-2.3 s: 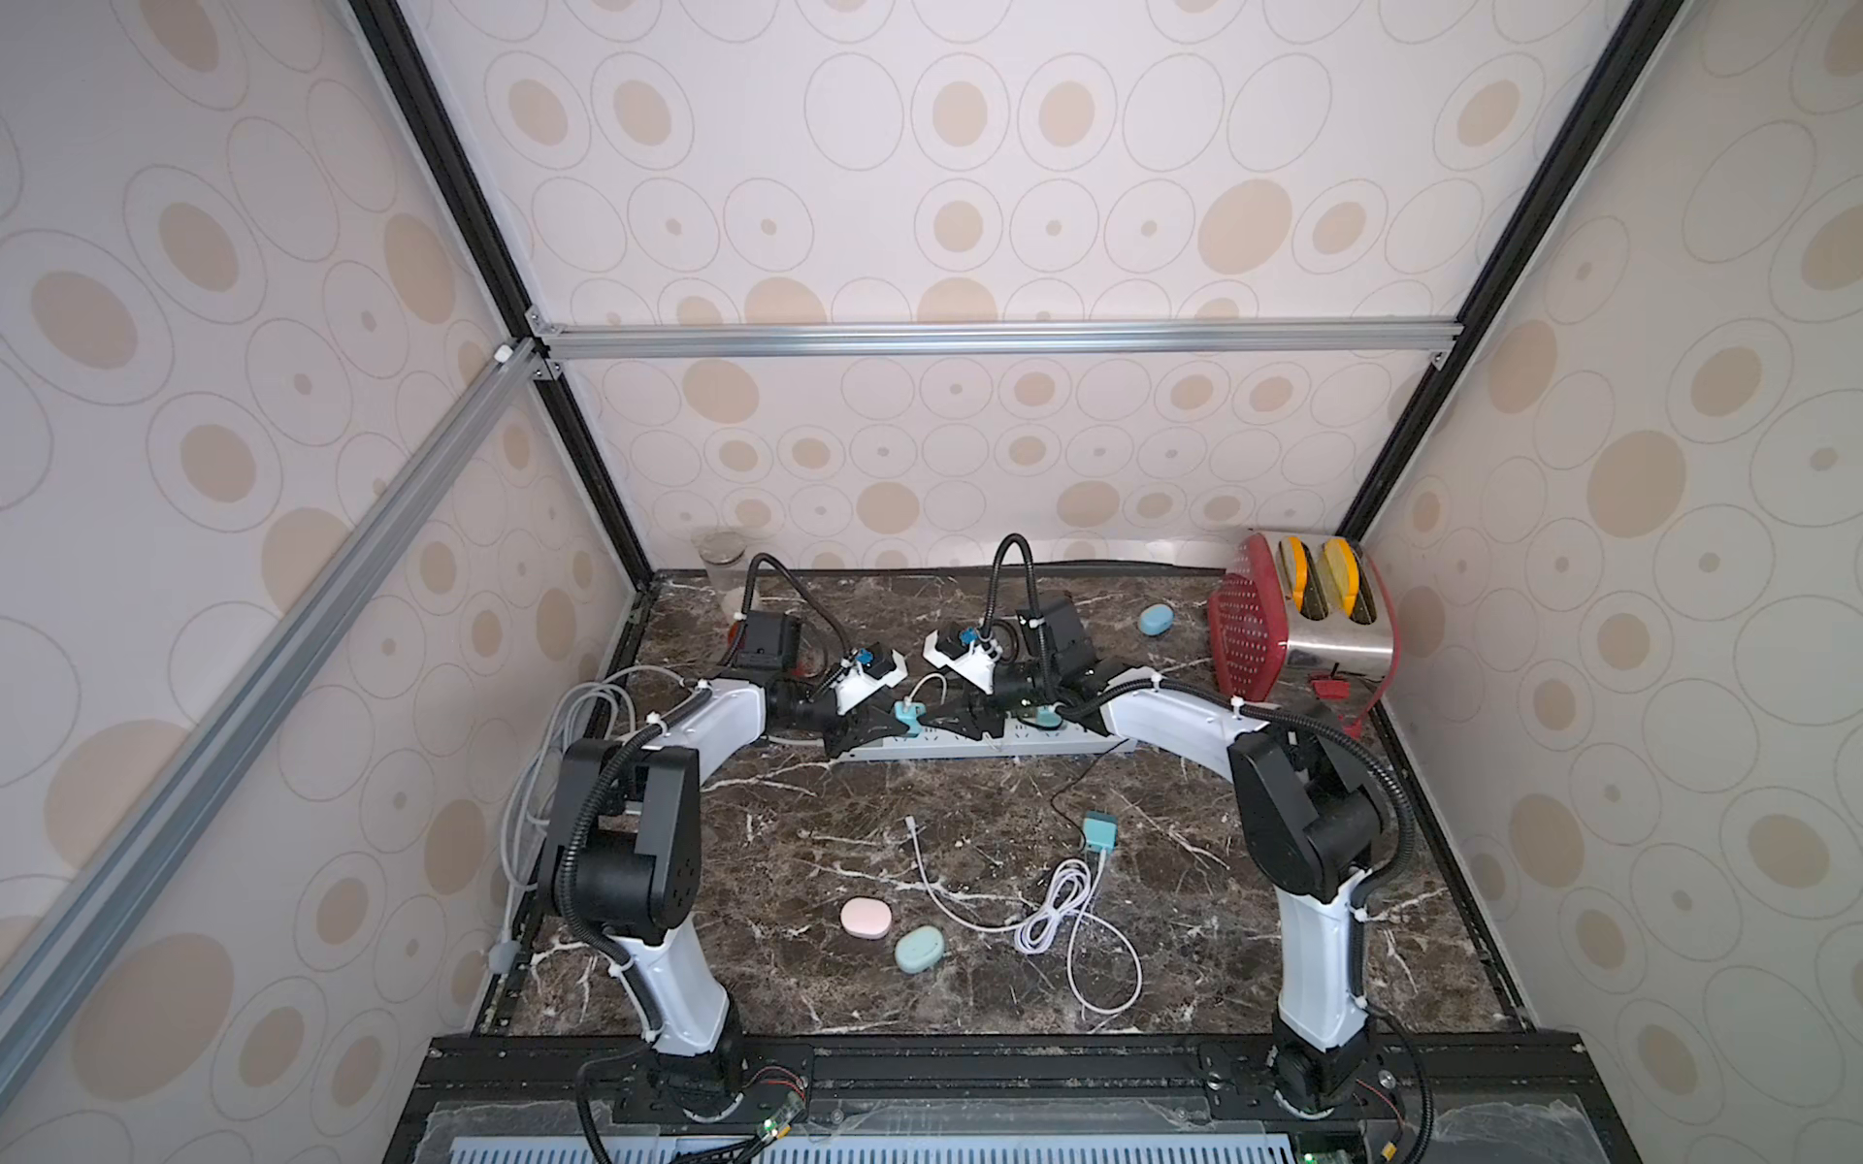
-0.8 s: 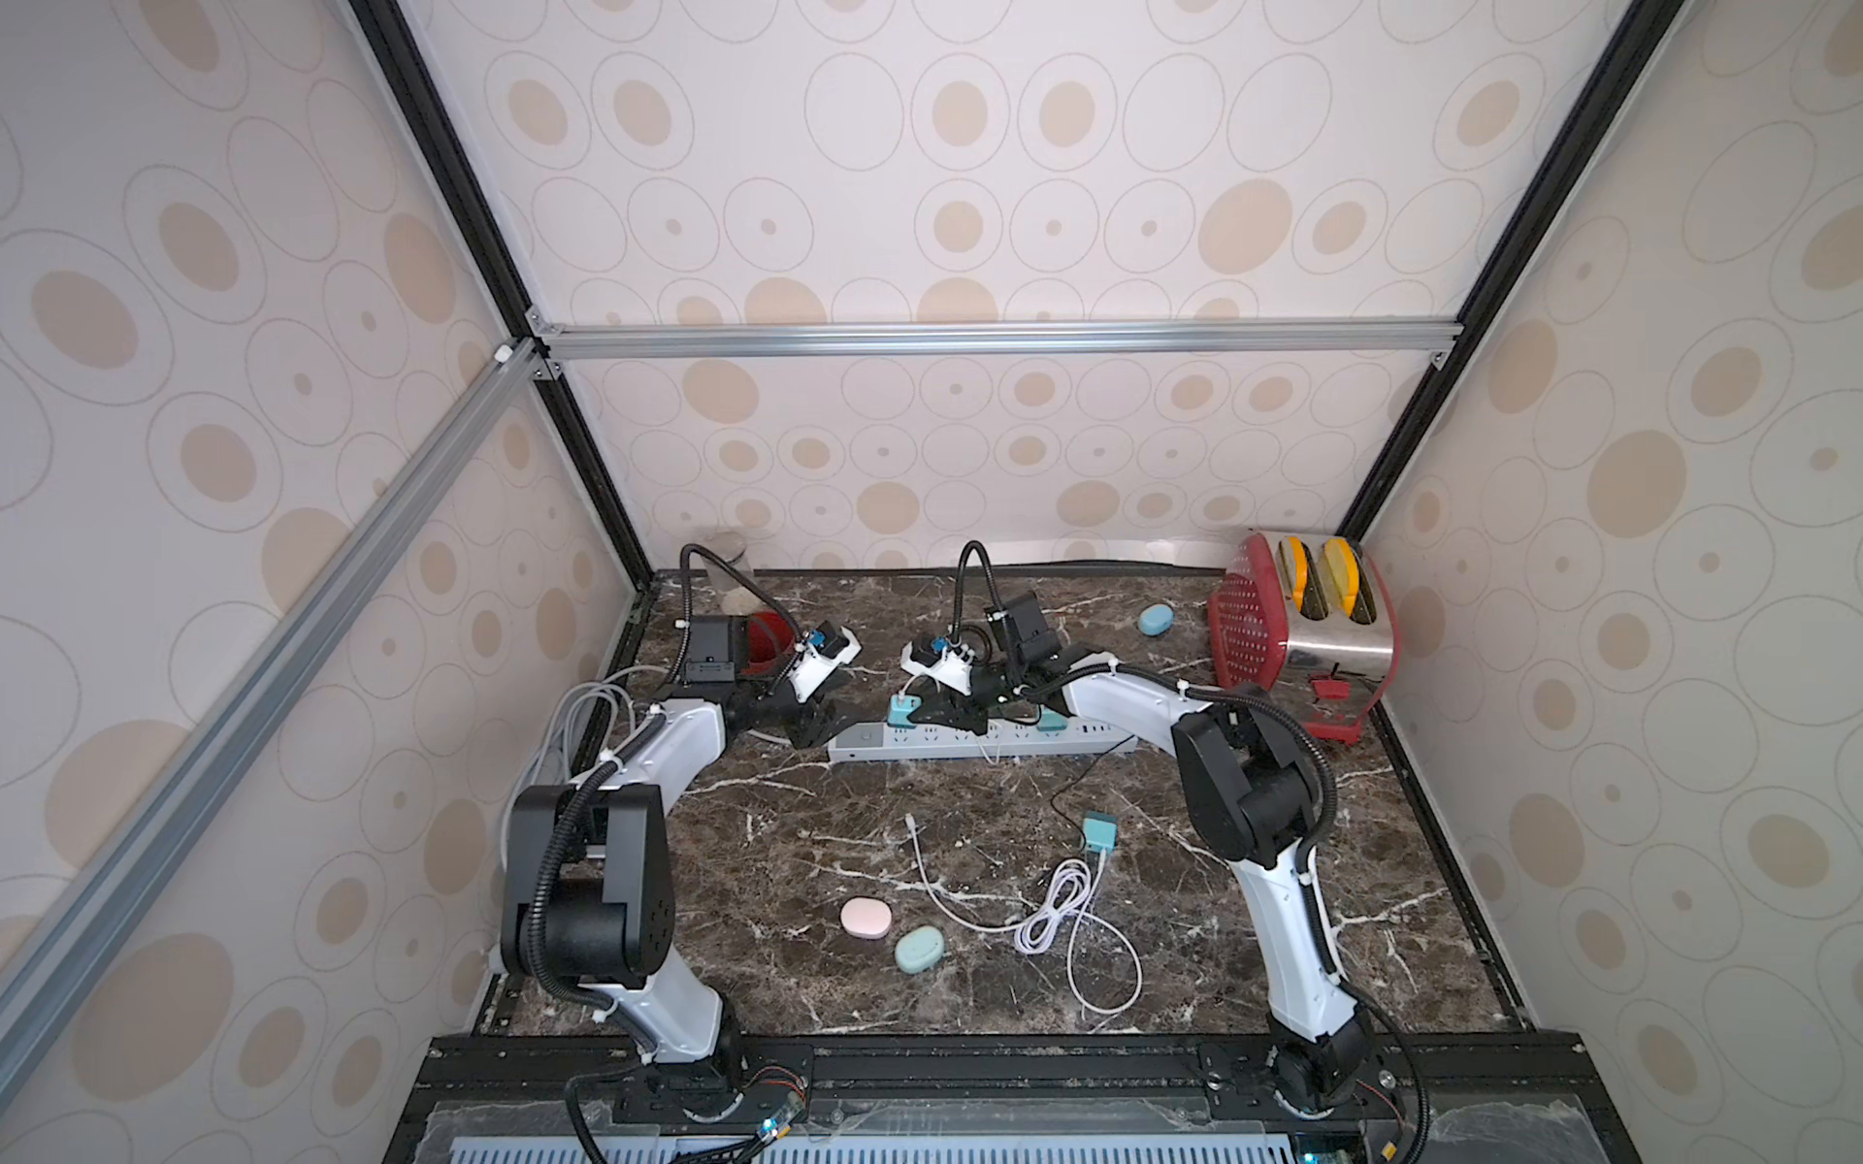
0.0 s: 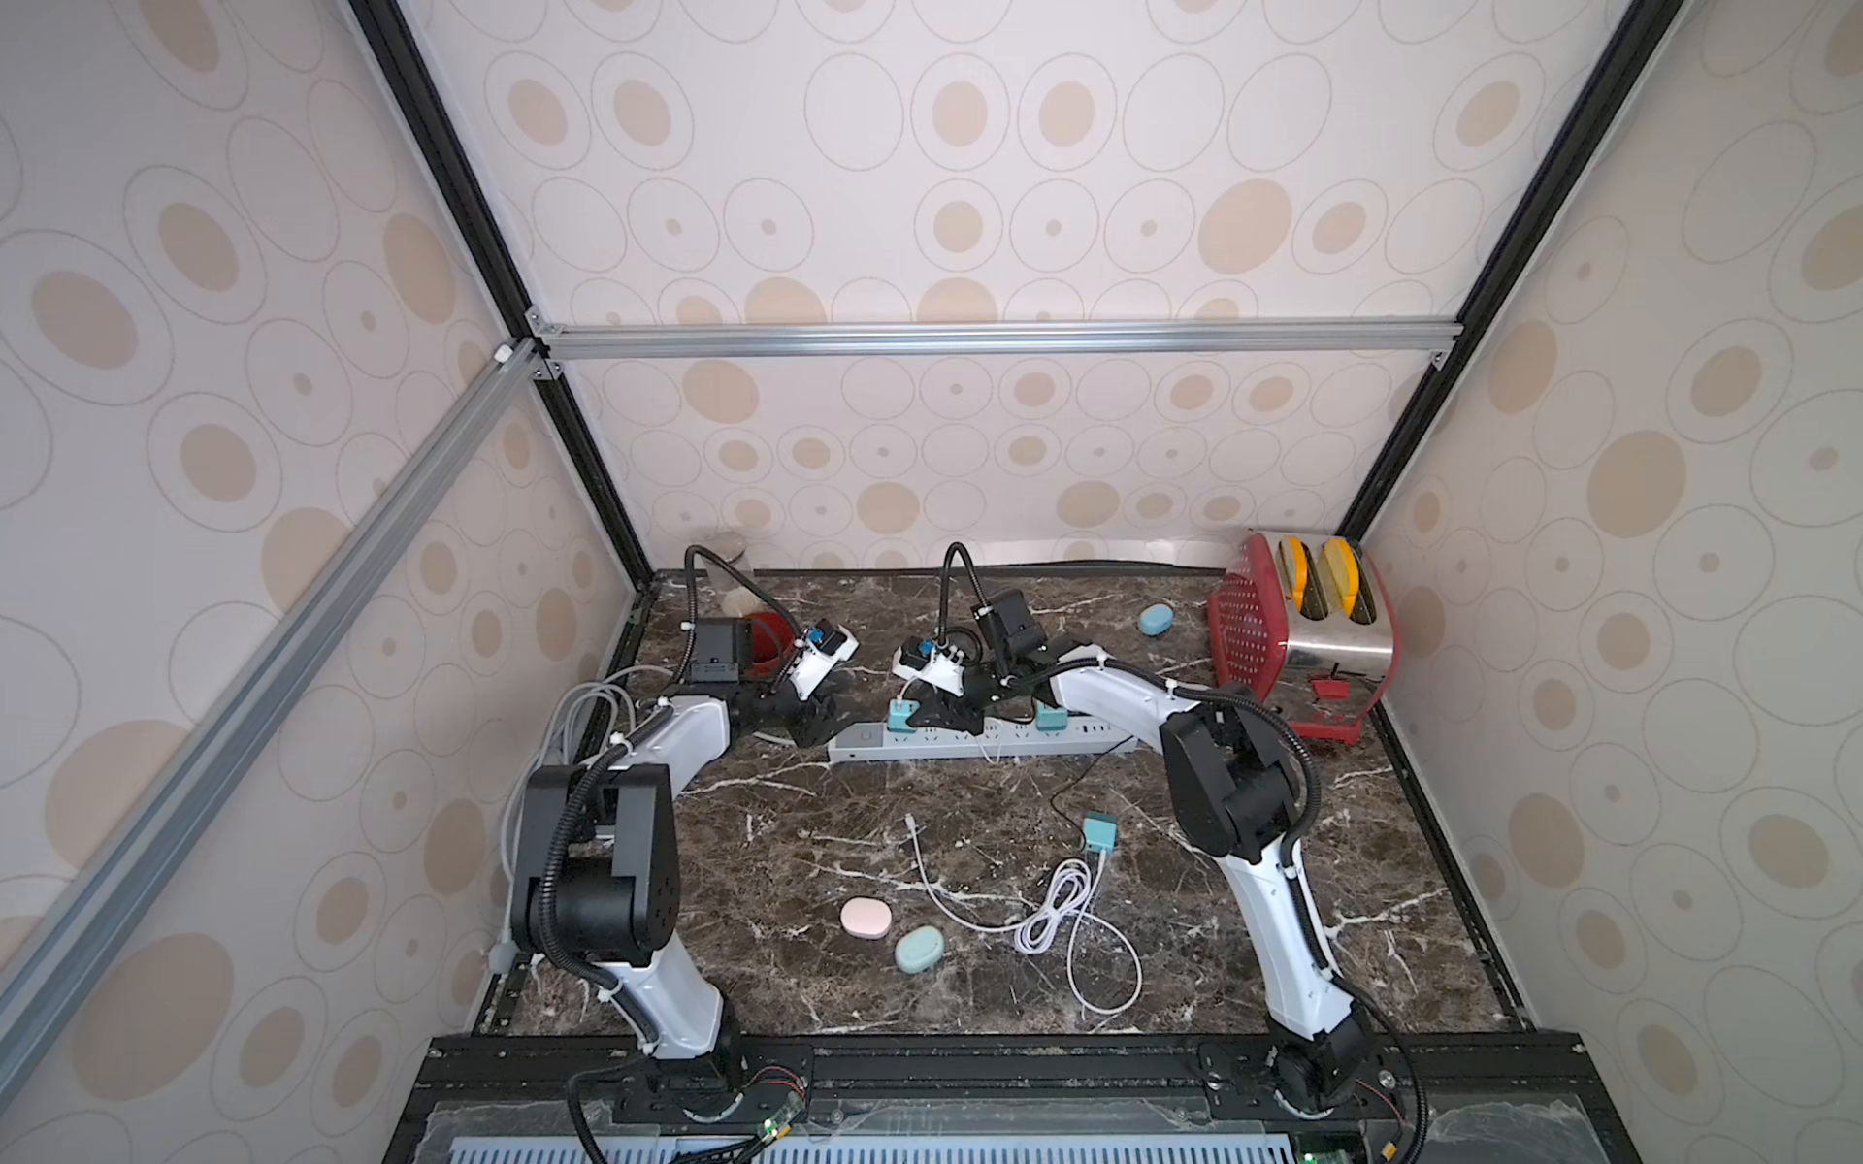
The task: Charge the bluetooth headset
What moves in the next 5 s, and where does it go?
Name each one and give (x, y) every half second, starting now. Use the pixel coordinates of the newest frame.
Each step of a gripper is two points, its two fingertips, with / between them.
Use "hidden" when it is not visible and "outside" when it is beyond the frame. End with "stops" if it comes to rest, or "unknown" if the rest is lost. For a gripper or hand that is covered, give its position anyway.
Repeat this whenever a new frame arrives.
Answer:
left gripper: (850, 713)/(830, 733) (859, 716)/(838, 733) (876, 713)/(859, 730) (876, 709)/(858, 730) (872, 707)/(854, 730) (864, 704)/(847, 727) (862, 702)/(845, 725) (866, 703)/(848, 726) (869, 704)/(852, 727) (879, 705)/(861, 728) (889, 707)/(872, 730)
right gripper: (908, 716)/(923, 730) (902, 719)/(917, 730) (902, 719)/(917, 730) (905, 722)/(921, 734) (921, 725)/(944, 741) (947, 686)/(965, 712) (938, 674)/(947, 697) (927, 680)/(937, 704) (916, 687)/(927, 710) (906, 692)/(918, 715) (898, 707)/(913, 730)

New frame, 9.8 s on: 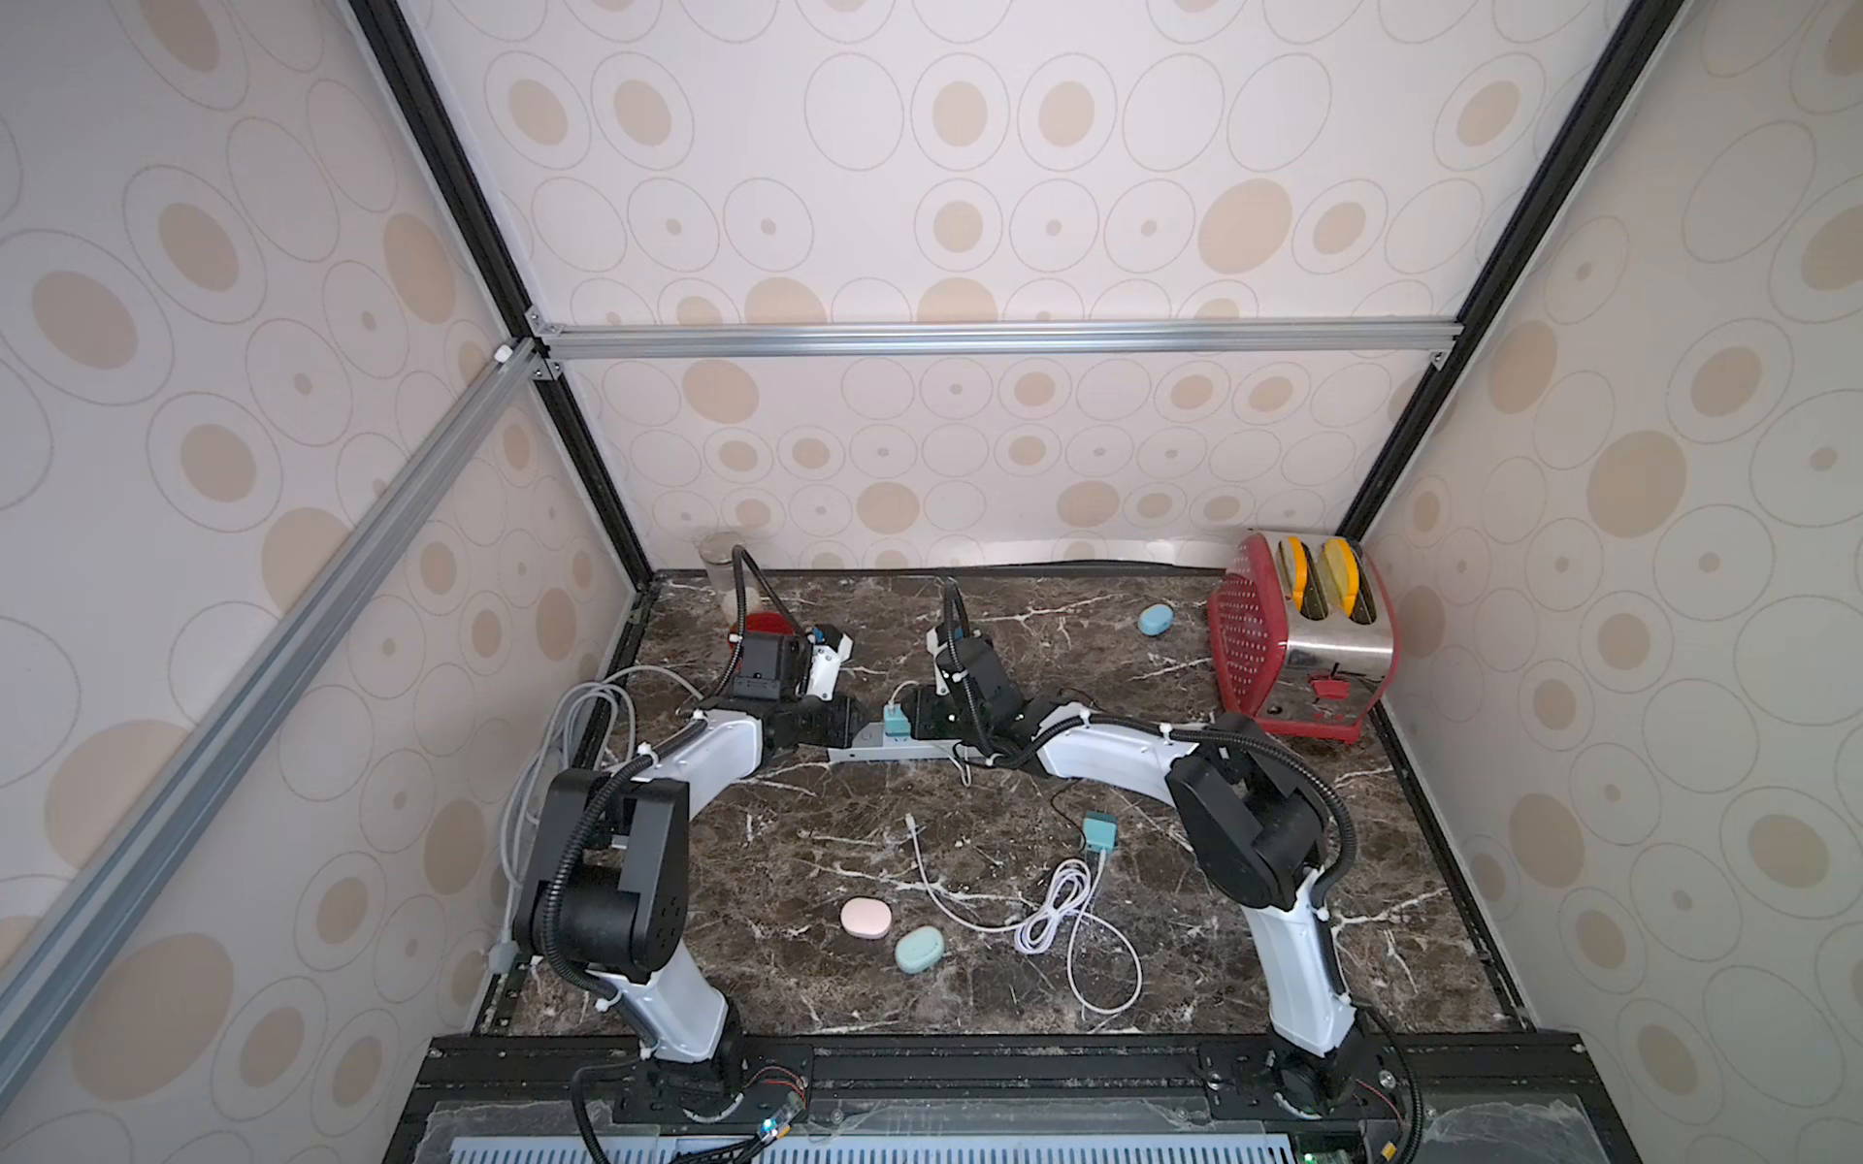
left gripper: (865, 716)/(856, 739) (874, 706)/(868, 727) (882, 698)/(876, 719) (885, 698)/(879, 719) (883, 697)/(877, 719) (882, 696)/(876, 719) (885, 698)/(879, 718) (886, 648)/(883, 671) (905, 636)/(902, 660) (982, 666)/(977, 689) (1023, 673)/(1018, 696)
right gripper: (902, 704)/(911, 730) (905, 704)/(911, 730) (908, 704)/(914, 727) (911, 701)/(917, 727) (913, 699)/(919, 724) (914, 702)/(920, 725) (912, 714)/(918, 738) (925, 734)/(936, 760) (997, 738)/(1009, 764) (1060, 729)/(1074, 751) (1075, 711)/(1090, 733)

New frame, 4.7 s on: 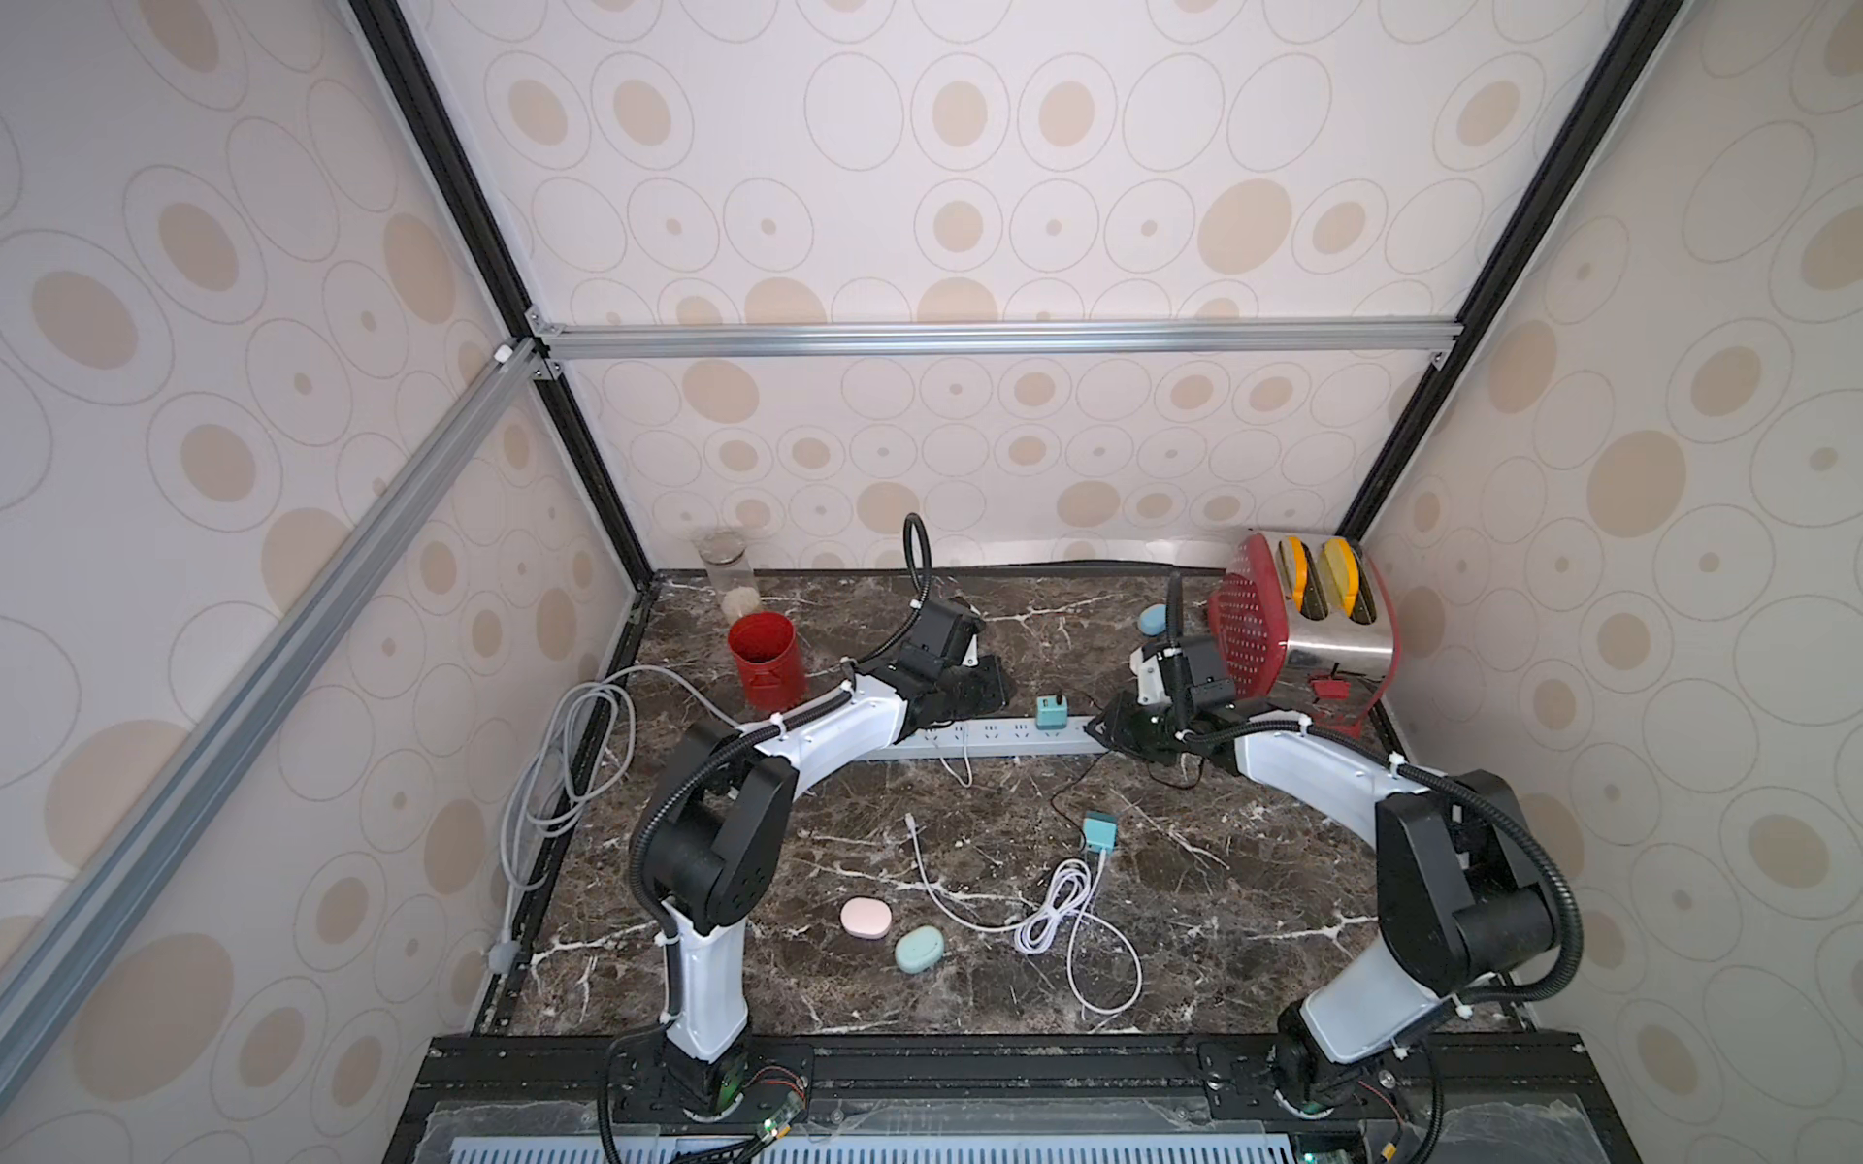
left gripper: (1013, 678)/(1007, 701) (1030, 669)/(1025, 693) (1048, 687)/(1039, 710) (1048, 687)/(1039, 710) (1046, 689)/(1037, 712) (1045, 690)/(1036, 713) (1045, 692)/(1036, 715) (1039, 697)/(1029, 721) (1031, 703)/(1021, 728) (1023, 709)/(1012, 735) (947, 812)/(931, 839)
right gripper: (1086, 725)/(1100, 745) (1068, 701)/(1083, 725) (1065, 698)/(1080, 722) (1065, 698)/(1078, 719) (1065, 698)/(1077, 719) (1065, 701)/(1077, 721) (1065, 704)/(1077, 724) (1074, 731)/(1087, 752) (1085, 764)/(1100, 786) (1095, 797)/(1112, 820) (1088, 815)/(1108, 843)

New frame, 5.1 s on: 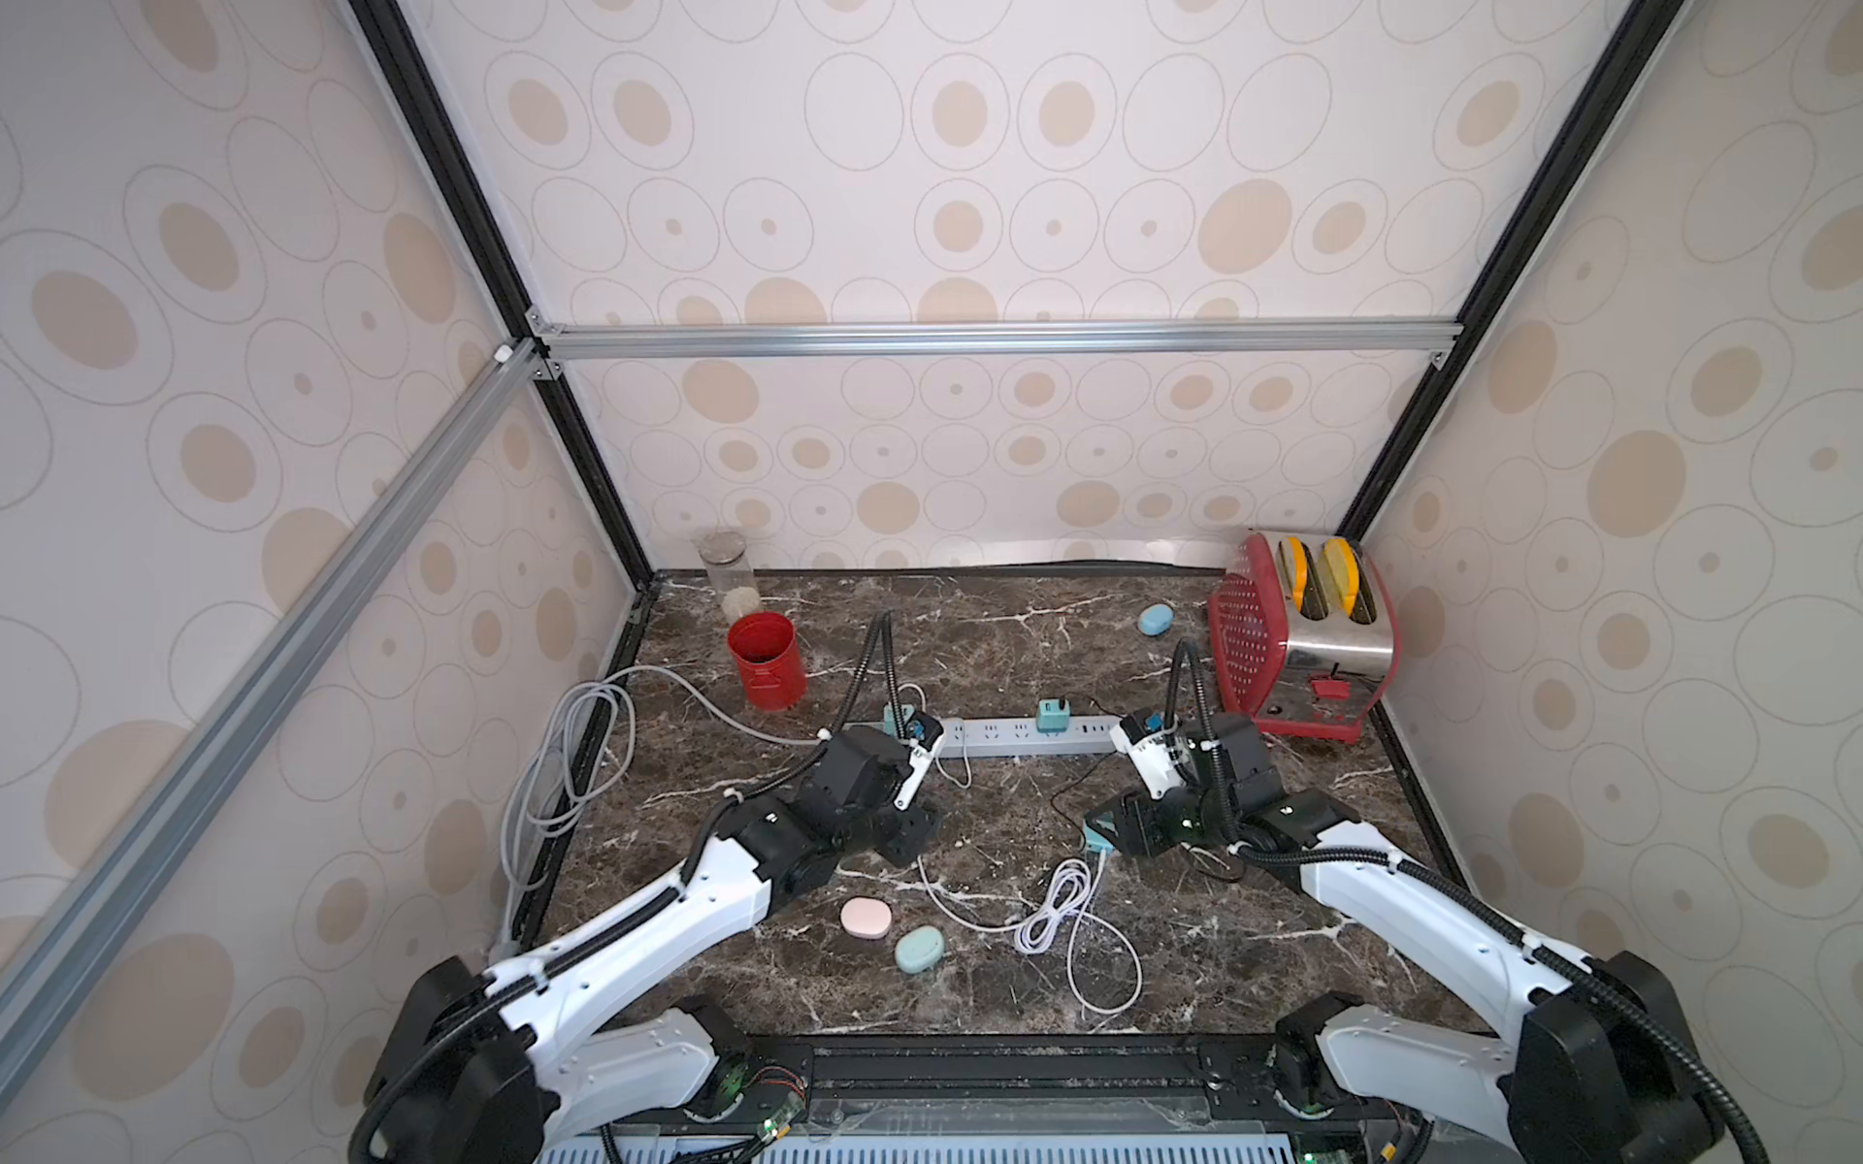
pink earbud case: (865, 917) (865, 917) (865, 917) (865, 917) (867, 917) (871, 917) (874, 917) (877, 908) (879, 890) (937, 672) (948, 664)
left gripper: (929, 838)/(911, 864) (885, 873)/(852, 886) (885, 881)/(844, 888) (887, 904)/(842, 934) (891, 902)/(850, 940) (891, 902)/(853, 938) (891, 902)/(857, 937) (893, 893)/(860, 929) (909, 814)/(883, 850) (937, 697)/(925, 732) (958, 665)/(940, 700)
right gripper: (1086, 818)/(1106, 847) (1082, 818)/(1104, 846) (1087, 815)/(1107, 842) (1091, 810)/(1111, 837) (1097, 806)/(1115, 835) (1101, 804)/(1118, 834) (1104, 802)/(1122, 831) (1106, 800)/(1124, 829) (1092, 795)/(1113, 826) (1054, 767)/(1059, 797) (1033, 726)/(1014, 756)

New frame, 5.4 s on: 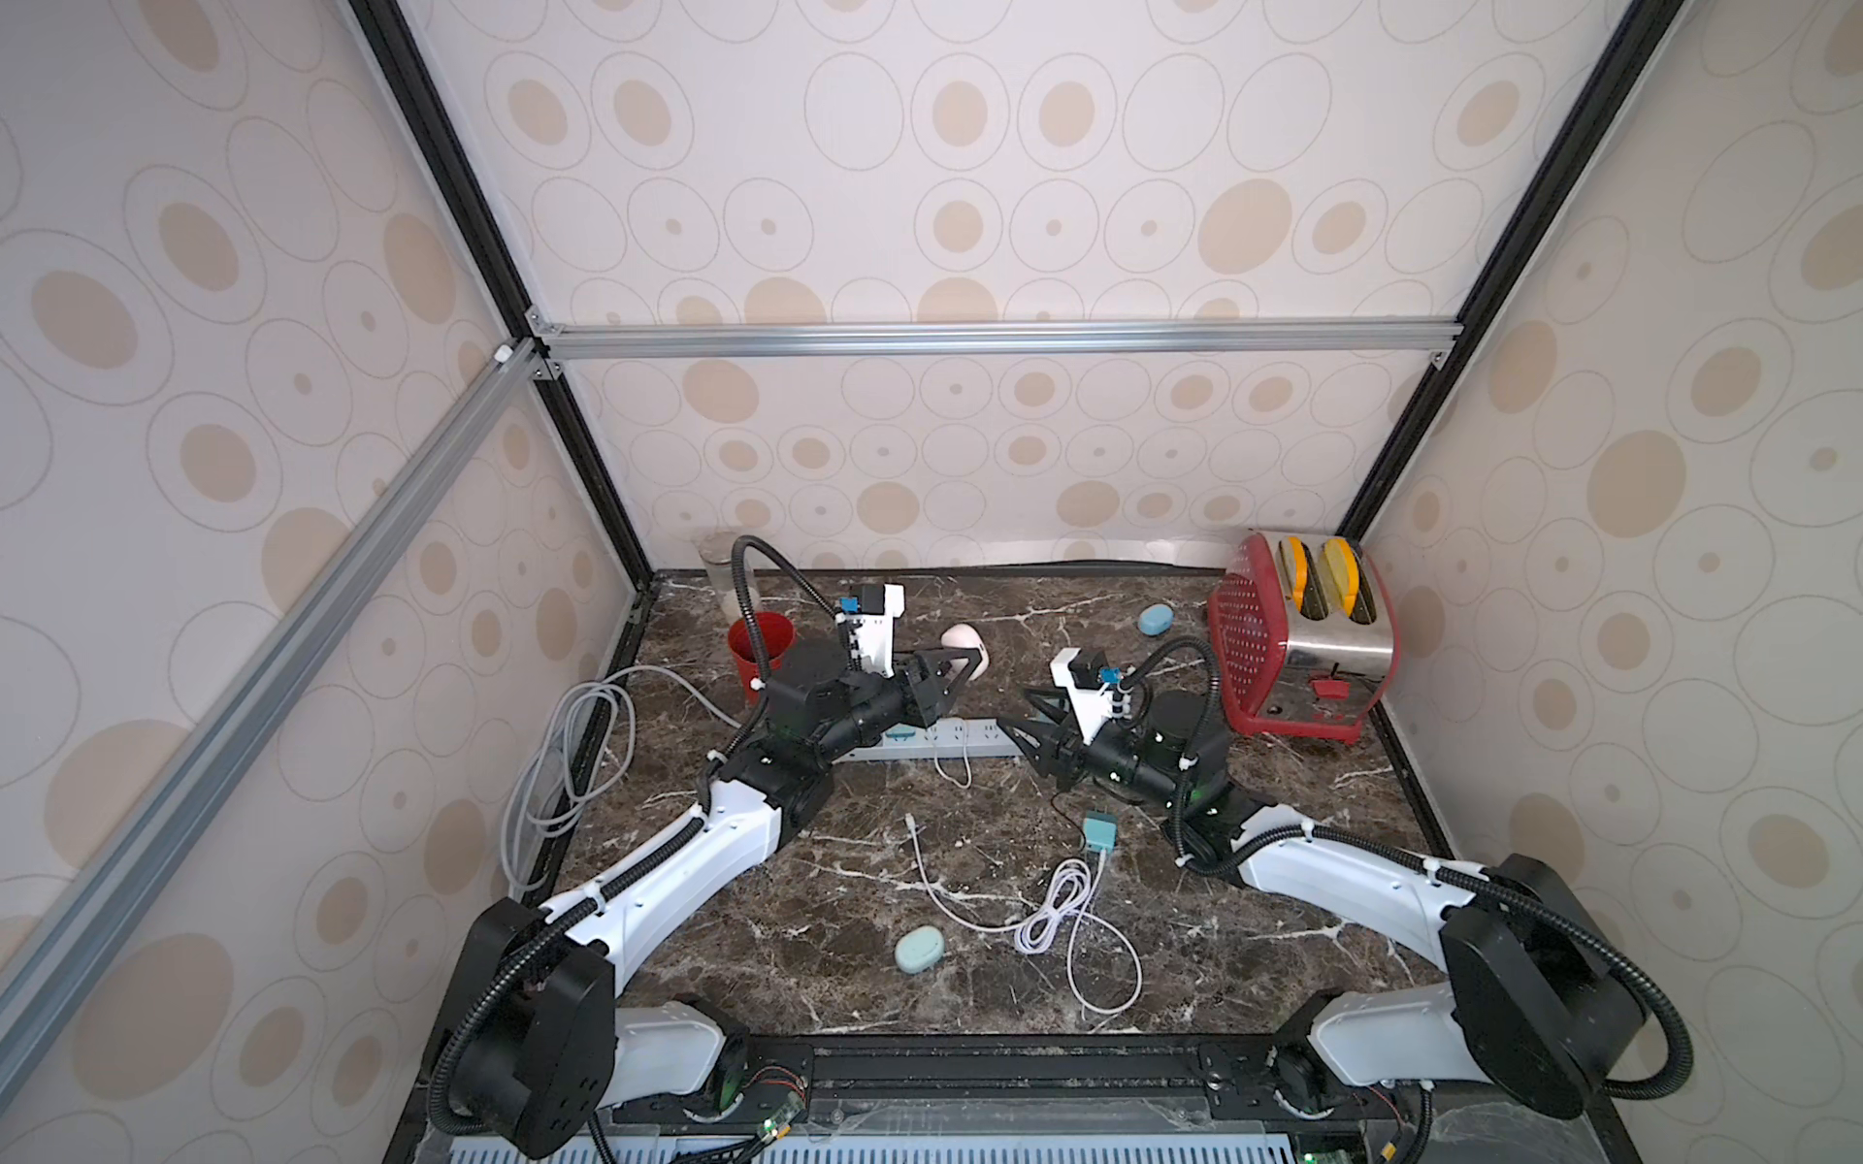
pink earbud case: (964, 652) (949, 661) (931, 713) (924, 730) (916, 747) (909, 754) (906, 757) (908, 757) (908, 757) (912, 754) (934, 739)
left gripper: (975, 658)/(949, 690) (964, 666)/(937, 698) (946, 716)/(923, 751) (941, 733)/(916, 765) (936, 750)/(910, 780) (931, 758)/(905, 784) (930, 762)/(903, 786) (931, 762)/(905, 786) (931, 762)/(905, 786) (933, 761)/(907, 784) (946, 754)/(920, 771)
right gripper: (1025, 693)/(998, 725) (1042, 704)/(1016, 730) (1062, 803)/(1089, 832) (1055, 820)/(1081, 848) (1047, 838)/(1073, 864) (1050, 862)/(1081, 878) (1055, 881)/(1090, 887) (1058, 888)/(1093, 887) (1058, 890)/(1093, 889) (1046, 867)/(1080, 873) (996, 771)/(1025, 797)

